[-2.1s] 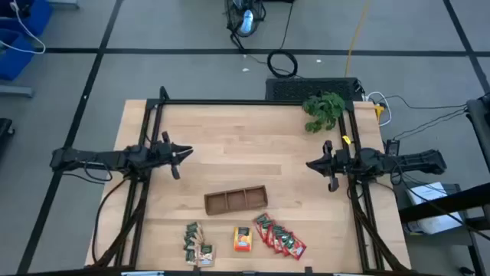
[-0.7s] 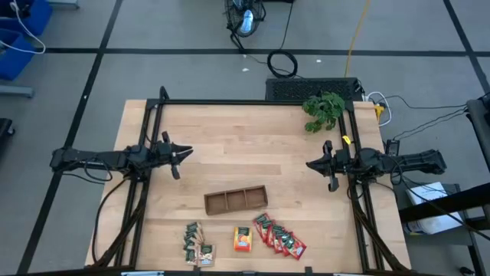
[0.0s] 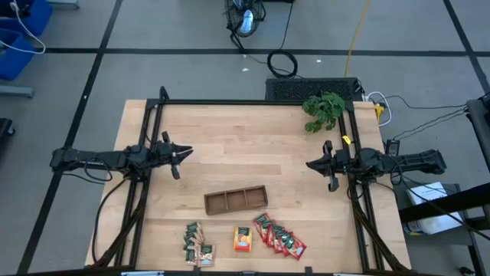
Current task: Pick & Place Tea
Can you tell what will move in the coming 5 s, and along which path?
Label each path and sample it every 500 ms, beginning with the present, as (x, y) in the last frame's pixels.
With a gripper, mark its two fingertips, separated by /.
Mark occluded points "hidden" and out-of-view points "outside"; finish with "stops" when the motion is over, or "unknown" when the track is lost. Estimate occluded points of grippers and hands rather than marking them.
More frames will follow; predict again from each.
robot's left gripper: (193, 147)/(194, 150) (193, 147)/(194, 150) (193, 147)/(194, 150) (193, 147)/(194, 150) (193, 147)/(194, 150) (193, 147)/(194, 150) (193, 146)/(194, 149) (189, 139)/(191, 141) (188, 136)/(189, 139) (188, 136)/(189, 138) (194, 150)/(195, 153)
robot's right gripper: (305, 167)/(305, 167) (305, 167)/(305, 167) (305, 167)/(305, 167) (305, 167)/(305, 167) (305, 166)/(305, 166) (306, 170)/(306, 170) (308, 190)/(308, 190) (302, 228)/(300, 223) (295, 237)/(291, 230) (298, 243)/(294, 237) (300, 240)/(297, 236)

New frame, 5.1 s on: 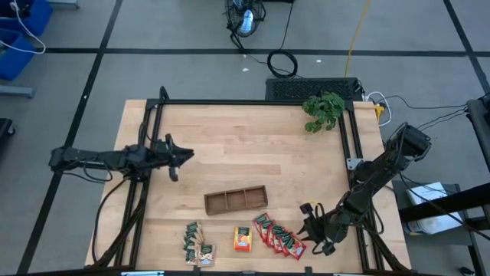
robot's left gripper: (195, 151)/(196, 154) (200, 156)/(201, 159) (201, 153)/(202, 156) (201, 153)/(201, 156) (201, 153)/(201, 156) (208, 159)/(209, 162) (250, 200)/(250, 203) (279, 242)/(278, 245) (288, 241)/(285, 248) (288, 241)/(281, 251) (283, 244)/(276, 252)
robot's right gripper: (301, 241)/(298, 237) (296, 239)/(293, 234) (294, 242)/(291, 237) (289, 242)/(286, 237) (289, 240)/(286, 235) (289, 235)/(286, 230) (302, 241)/(300, 236) (298, 243)/(296, 239) (300, 251)/(299, 247) (295, 247)/(295, 246) (294, 246)/(294, 244)

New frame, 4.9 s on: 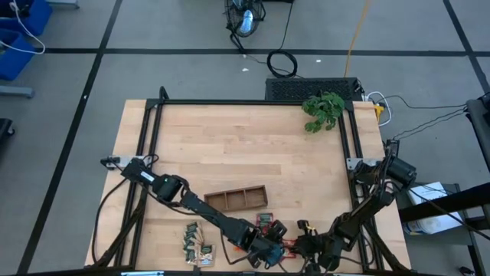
red tea packet: (289, 248) (288, 249) (288, 248) (287, 248) (281, 250) (274, 255) (274, 259) (275, 255) (276, 248) (274, 242) (270, 235)
robot's left gripper: (282, 243)/(275, 252) (285, 244)/(278, 252) (283, 246)/(278, 251) (282, 244)/(282, 244) (280, 244)/(280, 244) (272, 259)/(272, 259) (270, 263)/(270, 263) (273, 256)/(273, 256) (277, 248)/(277, 248) (279, 243)/(278, 243) (273, 221)/(271, 222)
robot's right gripper: (295, 247)/(294, 246) (294, 245)/(294, 244) (293, 244)/(293, 243) (291, 247)/(291, 246) (296, 252)/(296, 251) (302, 258)/(298, 251) (287, 243)/(278, 230) (286, 248)/(276, 239) (282, 245)/(275, 238) (279, 242)/(279, 242) (270, 235)/(270, 234)

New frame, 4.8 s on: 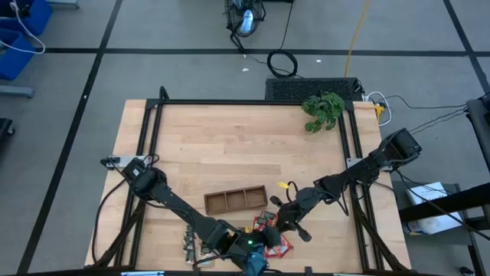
red tea packet: (273, 240) (267, 227) (276, 217) (295, 212) (306, 203) (311, 202) (314, 203) (315, 203) (308, 196) (291, 188) (268, 187)
robot's left gripper: (281, 233)/(279, 233) (259, 227)/(258, 231) (275, 217)/(272, 224) (300, 182)/(297, 189) (306, 190)/(301, 197) (316, 153)/(315, 161) (323, 163)/(320, 169) (296, 140)/(296, 140) (250, 144)/(249, 145) (234, 166)/(234, 169) (236, 176)/(235, 186)
robot's right gripper: (272, 236)/(271, 236) (268, 226)/(268, 226) (276, 214)/(276, 214) (296, 209)/(296, 208) (309, 201)/(309, 201) (314, 201)/(314, 200) (316, 204)/(316, 204) (317, 204)/(317, 204) (312, 194)/(312, 193) (286, 183)/(286, 182) (258, 184)/(258, 184)

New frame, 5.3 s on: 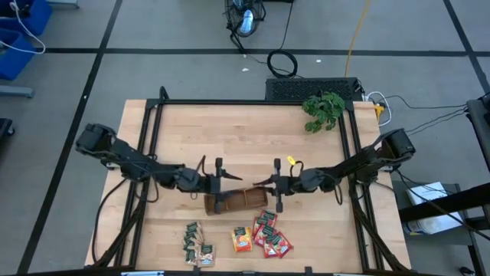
red tea packet: (254, 186) (253, 185) (251, 183) (250, 181) (248, 179) (247, 180) (245, 182) (245, 189) (247, 192) (252, 192) (255, 191)
robot's left gripper: (244, 181)/(244, 192) (247, 181)/(247, 192) (248, 183)/(248, 184) (246, 180)/(246, 180) (246, 178)/(246, 178) (245, 178)/(245, 178) (246, 181)/(246, 183) (236, 185)/(235, 196) (230, 192)/(229, 205) stops
robot's right gripper: (252, 185)/(252, 185) (251, 183)/(251, 183) (252, 184)/(252, 184) (259, 185)/(260, 176) (250, 179)/(250, 169) (247, 178)/(247, 174) (248, 183)/(248, 183) (252, 191)/(252, 191) stops

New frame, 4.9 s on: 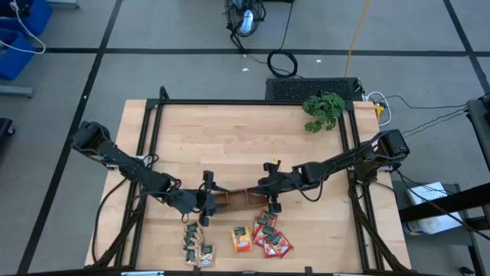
robot's left gripper: (230, 191)/(229, 204) (230, 191)/(228, 204) (228, 195)/(226, 208) (228, 196)/(226, 209) (227, 196)/(225, 208) (227, 196)/(225, 209) (226, 196)/(224, 209) (225, 199)/(222, 211) (224, 203)/(220, 215) stops
robot's right gripper: (255, 192)/(255, 191) (253, 192)/(253, 182) (265, 203)/(262, 192) (264, 232)/(261, 223) (264, 230)/(261, 222) (259, 227)/(256, 219) (245, 235)/(241, 228) (237, 233)/(233, 227) (236, 234)/(232, 228) stops

